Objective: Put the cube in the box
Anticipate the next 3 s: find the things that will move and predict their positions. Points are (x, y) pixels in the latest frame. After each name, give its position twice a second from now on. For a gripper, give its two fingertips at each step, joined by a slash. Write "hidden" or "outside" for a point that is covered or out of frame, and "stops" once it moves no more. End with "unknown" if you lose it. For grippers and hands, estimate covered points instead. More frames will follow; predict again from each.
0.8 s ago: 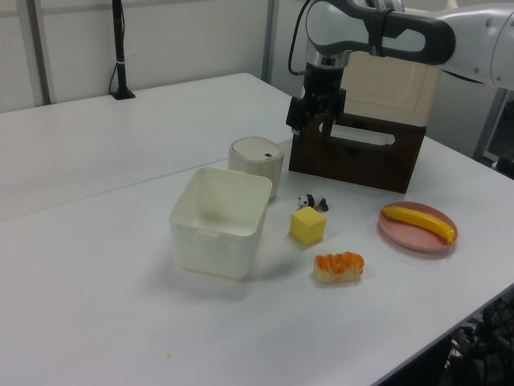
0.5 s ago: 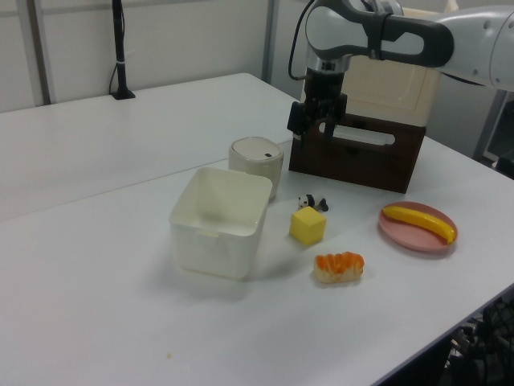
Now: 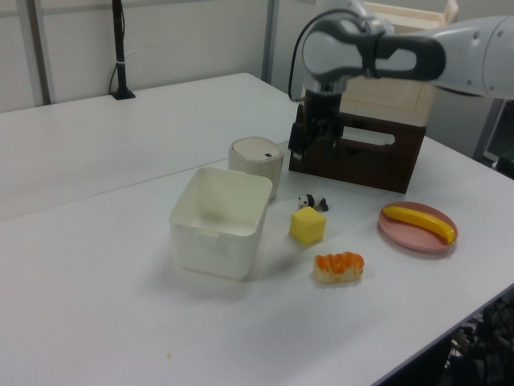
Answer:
yellow cube: (308, 225) (308, 225) (309, 223) (301, 175) (262, 172) (215, 225) (217, 232)
gripper: (326, 156)/(301, 166) (327, 203)/(304, 218) (323, 219)/(306, 234) (318, 174)/(307, 183) (271, 166)/(258, 173) (256, 168)/(231, 179) (307, 148)/(279, 158)

